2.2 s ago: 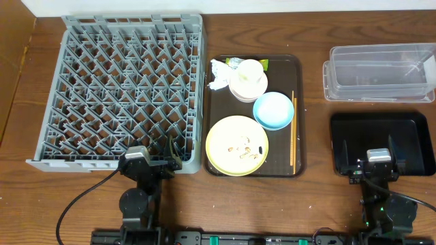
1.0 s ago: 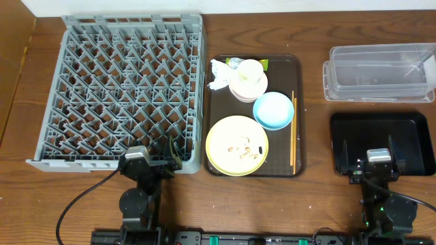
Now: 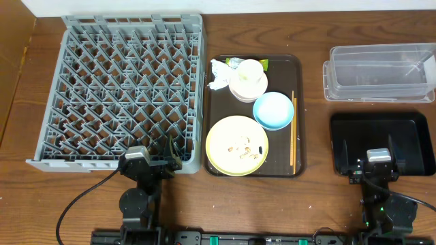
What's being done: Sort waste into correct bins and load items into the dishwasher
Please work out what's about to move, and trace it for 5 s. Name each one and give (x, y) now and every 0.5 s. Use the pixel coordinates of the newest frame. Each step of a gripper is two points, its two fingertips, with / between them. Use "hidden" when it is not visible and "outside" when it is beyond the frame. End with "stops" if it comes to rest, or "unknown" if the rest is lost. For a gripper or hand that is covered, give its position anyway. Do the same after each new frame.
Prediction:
left gripper: (127, 137)/(170, 135) (127, 137)/(170, 135) (166, 138)/(192, 142) (186, 137)/(193, 142) (219, 125)/(223, 137) (237, 116)/(251, 129) (247, 103)/(274, 117) (253, 81)/(282, 97) (249, 76)/(278, 97) (244, 76)/(272, 94) (240, 76)/(266, 92)

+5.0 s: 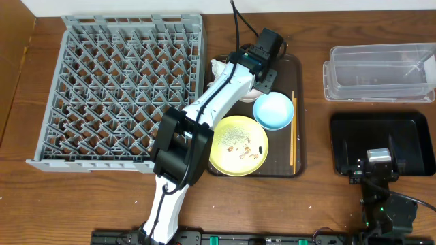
white cup: hidden hidden hidden hidden (212, 53) (191, 48) (179, 51) (173, 60) (167, 68) (160, 77) (152, 85)
left gripper: (240, 76)/(266, 92) (239, 78)/(262, 94) (239, 75)/(259, 90) (232, 62)/(250, 80) (216, 43)/(220, 64) (192, 36)/(196, 56) (178, 39)/(180, 58) (171, 48)/(170, 67) (165, 58)/(160, 75) (158, 65)/(150, 84) (152, 71)/(140, 92)

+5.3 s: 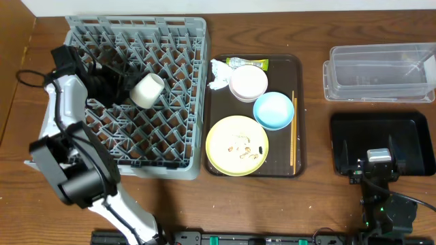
white cup: (147, 91) (146, 96) (144, 101) stops
light blue bowl: (273, 111) (273, 111) (273, 111) (273, 111) (273, 111) (273, 111) (273, 111) (273, 111) hidden (274, 115) (284, 118)
left gripper: (148, 74)/(135, 97) (151, 82)/(134, 97) (154, 91)/(133, 97) (151, 91)/(129, 104) (154, 76)/(131, 101) (239, 96)/(220, 112) (290, 111)/(274, 123) (289, 116)/(274, 128) (288, 115)/(275, 127) (286, 114)/(279, 123) (291, 109)/(285, 114)

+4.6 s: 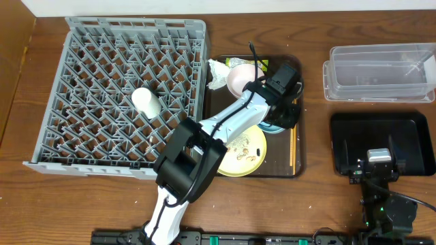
light blue bowl: (274, 115) (286, 118) (286, 120) (285, 120) hidden hidden hidden (283, 109) (288, 101) (294, 90) (290, 91)
left gripper: (286, 114)/(279, 122) (291, 108)/(286, 113) (293, 98)/(281, 105) (302, 120)/(286, 131) (299, 126)/(287, 133) (296, 124)/(288, 129) (293, 114)/(286, 120) (290, 105)/(284, 110) (289, 92)/(284, 96) (289, 77)/(285, 81) (285, 67)/(276, 74)

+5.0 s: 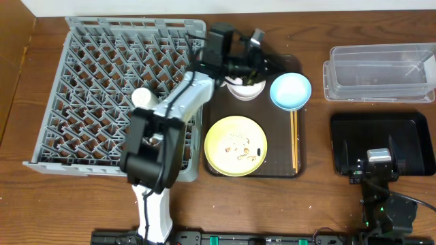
light blue bowl: (290, 91) (290, 91) (290, 91) (290, 91) (290, 91) (290, 91) (290, 91) (290, 91) (290, 91) (289, 91) (276, 76)
left gripper: (285, 66)/(275, 73) (191, 73)/(184, 82) (121, 96)/(116, 104) (83, 121)/(80, 128) (86, 123)/(84, 129) stops
right gripper: (345, 140)/(390, 136) (345, 140)/(390, 136) (343, 147)/(390, 135) (345, 141)/(397, 115) (332, 100)/(379, 75) (292, 92)/(320, 79) (281, 97)/(304, 85) (271, 103)/(288, 91) (267, 105)/(279, 96) (272, 102)/(279, 96) (262, 82)/(268, 78)

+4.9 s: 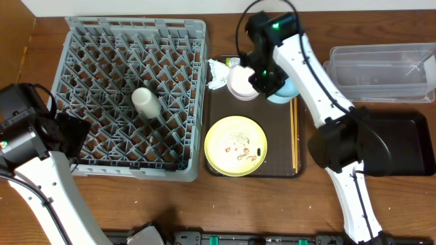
light blue bowl: (283, 86) (247, 37) (157, 18) (155, 46) (165, 59) stops
pink bowl: (246, 82) (246, 82) (246, 82) (246, 82) (248, 82) (249, 82) (249, 82) (247, 82) (232, 82) (155, 93) (112, 126)
right gripper: (268, 93)/(274, 88) (240, 42)/(243, 38) (151, 21)/(153, 17) (148, 47)/(150, 43) (159, 55)/(165, 45) (226, 33)/(225, 18) (239, 80)/(248, 74) (226, 99)/(237, 90) (214, 92)/(220, 87) (144, 98)/(147, 92) (98, 124)/(97, 118)

